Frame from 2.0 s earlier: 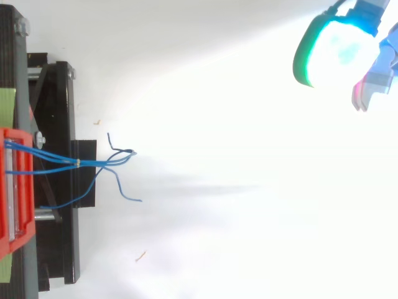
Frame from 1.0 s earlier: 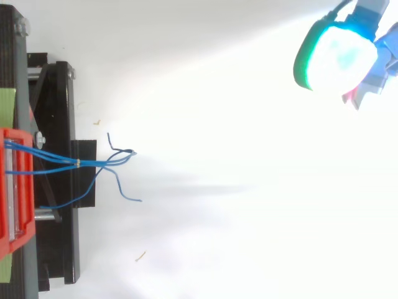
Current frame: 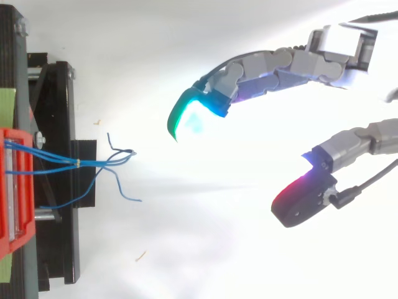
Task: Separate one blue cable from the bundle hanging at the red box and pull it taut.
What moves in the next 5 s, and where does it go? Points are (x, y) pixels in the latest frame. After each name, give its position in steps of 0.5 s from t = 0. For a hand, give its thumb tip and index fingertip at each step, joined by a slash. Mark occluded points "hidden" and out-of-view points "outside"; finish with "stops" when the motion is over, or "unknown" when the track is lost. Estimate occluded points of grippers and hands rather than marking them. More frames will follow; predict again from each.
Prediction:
blue cable: (78, 159) (78, 159) (78, 159) (78, 159) (78, 159) (78, 159) (78, 159) (78, 159) (78, 160) (80, 156) (81, 150)
blue cable: (87, 168) (87, 168) (87, 168) (87, 168) (87, 168) (87, 168) (87, 168) (87, 168) (88, 170) (90, 165) (91, 158)
blue cable: (78, 171) (78, 171) (78, 171) (78, 171) (78, 171) (78, 171) (78, 171) (78, 171) (79, 172) (80, 167) (81, 161)
five-fingered robot hand: (267, 206)/(185, 145) (215, 200)/(149, 151) (200, 171)/(141, 121) (154, 195)/(101, 157) (121, 209)/(78, 184) (109, 203)/(65, 191) (103, 198)/(59, 193) (102, 194)/(58, 192) (107, 199)/(63, 199) (108, 197)/(65, 198) (105, 185)/(66, 186)

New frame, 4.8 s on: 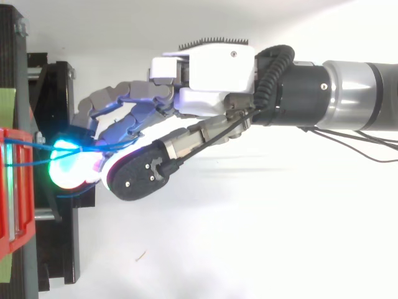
blue cable: (81, 147) (80, 154) (80, 162) (84, 170) (94, 180) (97, 186) (99, 189) (98, 190) stops
blue cable: (91, 155) (90, 163) (89, 170) (93, 179) (105, 191) (110, 201) (112, 203) (109, 206) (111, 205) (108, 211) (106, 216)
blue cable: (81, 158) (81, 166) (81, 174) (85, 185) (96, 197) (100, 205) (103, 207) (100, 209) (101, 210) (93, 216) (91, 217)
five-fingered robot hand: (106, 183)/(65, 185) (103, 187)/(66, 188) (99, 192)/(66, 190) (104, 205)/(75, 199) (116, 224)/(95, 216) (106, 221)/(100, 226) (110, 227)/(104, 228) (102, 214)/(106, 230) (106, 229)/(105, 231) (118, 244)/(106, 233) (119, 248)/(110, 234)

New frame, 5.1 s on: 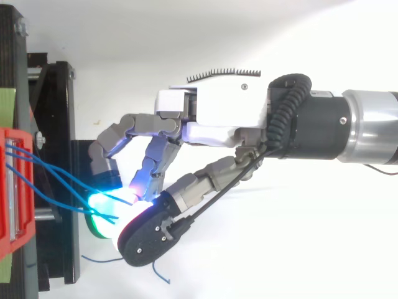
blue cable: (106, 217) (105, 218) (107, 218) (109, 216) (109, 213) (108, 211) (109, 209) (111, 210) stops
blue cable: (91, 217) (92, 218) (92, 219) (93, 219) (97, 219) (95, 220) (93, 220) (93, 222) (92, 224) stops
five-fingered robot hand: (118, 248)/(111, 235) (116, 248)/(111, 236) (115, 246)/(112, 235) (120, 251)/(112, 235) (122, 249)/(111, 234) (117, 243)/(110, 233) (110, 234)/(108, 232) (112, 239)/(110, 232) (122, 249)/(114, 230) (122, 248)/(113, 229) (121, 244)/(111, 228)

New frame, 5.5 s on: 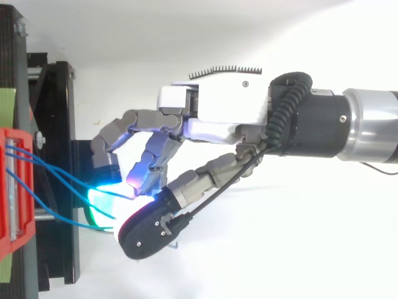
blue cable: (99, 189) (99, 189) (99, 189) (99, 189) (100, 187) (101, 186) (102, 184) (102, 182) stops
blue cable: (110, 212) (110, 212) (110, 212) (108, 213) (105, 213) (109, 215) (110, 217) (111, 217) (108, 217) stops
blue cable: (89, 225) (89, 225) (89, 225) (88, 226) (87, 227) (87, 228) (87, 229) (87, 229) (75, 232) (69, 233) (69, 232)
five-fingered robot hand: (119, 241)/(108, 227) (119, 242)/(108, 227) (120, 242)/(107, 227) (125, 247)/(108, 227) (125, 247)/(112, 227) (122, 248)/(114, 229) (127, 252)/(116, 230) (129, 255)/(119, 229) (125, 244)/(113, 229) (116, 235)/(112, 229) (121, 242)/(112, 229)

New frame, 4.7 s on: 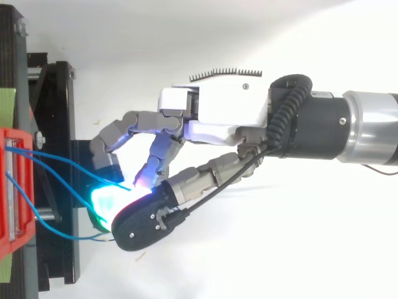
blue cable: (103, 180) (103, 180) (104, 159) (107, 148) (107, 148) (106, 149) (105, 156) (103, 158) (104, 158) (106, 161) (106, 163)
blue cable: (105, 219) (107, 220) (109, 198) (113, 183) (112, 180) (112, 180) (112, 182) (113, 182) (114, 182) stops
five-fingered robot hand: (111, 233)/(113, 229) (127, 249)/(111, 229) (111, 187)/(116, 202) (108, 171)/(120, 187) (108, 169)/(119, 182) (103, 160)/(115, 179) (105, 170)/(116, 182) (108, 174)/(116, 180) (109, 174)/(118, 180) (111, 175)/(119, 185) (113, 178)/(118, 188)

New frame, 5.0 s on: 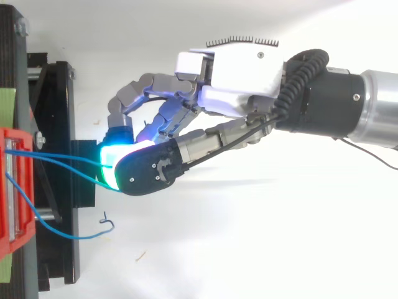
blue cable: (106, 163) (114, 164) (115, 164) (112, 169) (112, 171) (114, 170) (120, 162) (126, 155) (133, 157) (140, 161) (136, 164)
blue cable: (116, 184) (124, 171) (124, 171) (120, 183) (116, 187) (114, 188) (116, 189) (118, 190) (107, 195) (93, 201) (92, 199)
blue cable: (64, 229) (62, 233) (62, 235) (61, 235) (61, 235) (59, 237) (53, 240) (47, 244) (48, 245) (52, 246) (50, 248)
five-fingered robot hand: (113, 178)/(118, 188) (114, 179)/(120, 189) (116, 179)/(121, 189) (117, 182)/(123, 188) (119, 184)/(122, 188) (131, 183)/(132, 186) (160, 176)/(158, 178) (189, 170)/(185, 171) (197, 175)/(192, 173) (200, 182)/(193, 178) (195, 185)/(185, 187)

